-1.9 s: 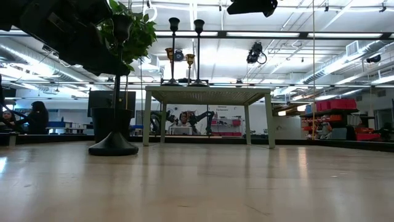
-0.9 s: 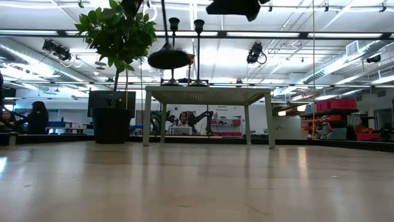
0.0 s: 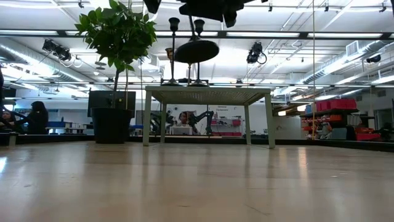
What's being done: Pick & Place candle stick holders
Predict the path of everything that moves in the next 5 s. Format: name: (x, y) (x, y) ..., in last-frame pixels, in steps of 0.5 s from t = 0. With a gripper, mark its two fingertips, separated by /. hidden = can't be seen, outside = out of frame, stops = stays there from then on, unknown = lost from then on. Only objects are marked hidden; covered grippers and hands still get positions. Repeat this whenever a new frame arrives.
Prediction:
black candlestick holder: (193, 27) (198, 30) (199, 31) (200, 31) (204, 28) (225, 29) (246, 29) (247, 36) (243, 48) (239, 53) (238, 53)
robot's left gripper: outside outside outside outside outside (176, 12)/outside (169, 25)/(170, 16) (158, 51)/(160, 47) (153, 60)/(156, 57) stops
robot's right gripper: (176, 1)/(181, 13) (179, 8)/(180, 12) (180, 9)/(180, 9) (181, 9)/(181, 10) (186, 6)/(186, 6) (212, 2)/(212, 3) (243, 18)/(243, 18) (238, 34)/(238, 34) (235, 51)/(235, 51) (230, 59)/(230, 59) (229, 56)/(230, 58)

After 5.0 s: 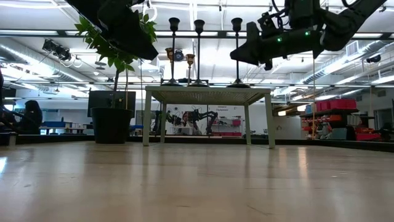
robot's left gripper: (154, 59)/(157, 56) (154, 59)/(157, 56) (152, 60)/(155, 57) (135, 64)/(134, 63) (81, 65)/(64, 58) outside outside outside outside outside outside
robot's right gripper: (229, 56)/(230, 58) (230, 52)/(233, 54) (238, 43)/(242, 47) (240, 33)/(241, 39) (244, 16)/(243, 25) stops

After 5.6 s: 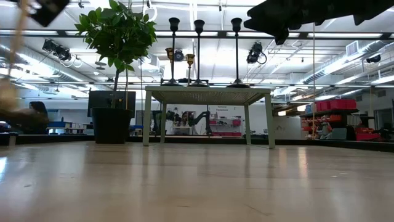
gold candlestick holder: (15, 63) (88, 50) (161, 36) (222, 26) (237, 28) (237, 28) (236, 28) (237, 30) (246, 29) (257, 29) (259, 32)
robot's left gripper: outside outside outside (227, 0)/outside outside outside outside (238, 8)/outside (219, 31)/(220, 24) (210, 60)/(211, 53) (205, 89)/(206, 82)
robot's right gripper: (246, 16)/(244, 26) (246, 19)/(244, 28) (237, 22)/(236, 31) (229, 18)/(228, 27) (229, 16)/(228, 25) (229, 18)/(228, 20) (229, 19)/(228, 19) (229, 22)/(229, 22) (238, 20)/(238, 20) (251, 21)/(251, 22) (252, 33)/(252, 33)

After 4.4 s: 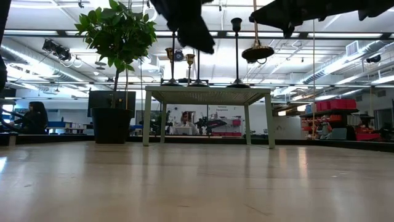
gold candlestick holder: (257, 28) (258, 32) (258, 38) (251, 51) (238, 63) (228, 68) stops
robot's left gripper: (212, 52)/(212, 45) (206, 84)/(207, 77) (203, 93)/(205, 88) (197, 95)/(197, 88) (195, 95)/(196, 89) (194, 96)/(195, 89) (194, 96)/(196, 89) (194, 96)/(195, 89) (194, 96)/(195, 89) (195, 95)/(196, 89) (176, 59)/(177, 54)
robot's right gripper: (249, 18)/(249, 18) (253, 31)/(253, 31) (255, 41)/(255, 41) (247, 56)/(247, 56) (232, 67)/(232, 67) (223, 75)/(223, 75) (223, 75)/(224, 76) (223, 74)/(225, 76) (224, 71)/(227, 75) (232, 64)/(236, 68) (252, 55)/(253, 62)

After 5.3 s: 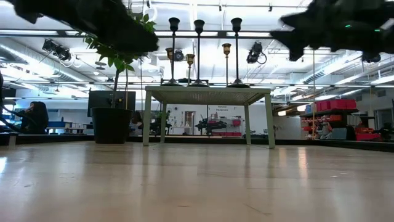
robot's left gripper: (160, 49)/(159, 43) (120, 56)/(117, 50) (108, 59)/(101, 54) (108, 62)/(102, 57) (107, 57)/(101, 51) (104, 39)/(98, 30) (104, 36)/(99, 27) (100, 27)/(96, 16) (100, 27)/(96, 16) (104, 37)/(102, 27) (103, 47)/(95, 37)
robot's right gripper: (275, 25)/(267, 37) (283, 34)/(277, 45) (291, 48)/(283, 58) (298, 52)/(289, 63) (303, 38)/(293, 50) outside/(309, 13) outside/(323, 4) outside/(321, 6) (313, 32)/(306, 42) (312, 51)/(305, 59) (312, 51)/(305, 59)

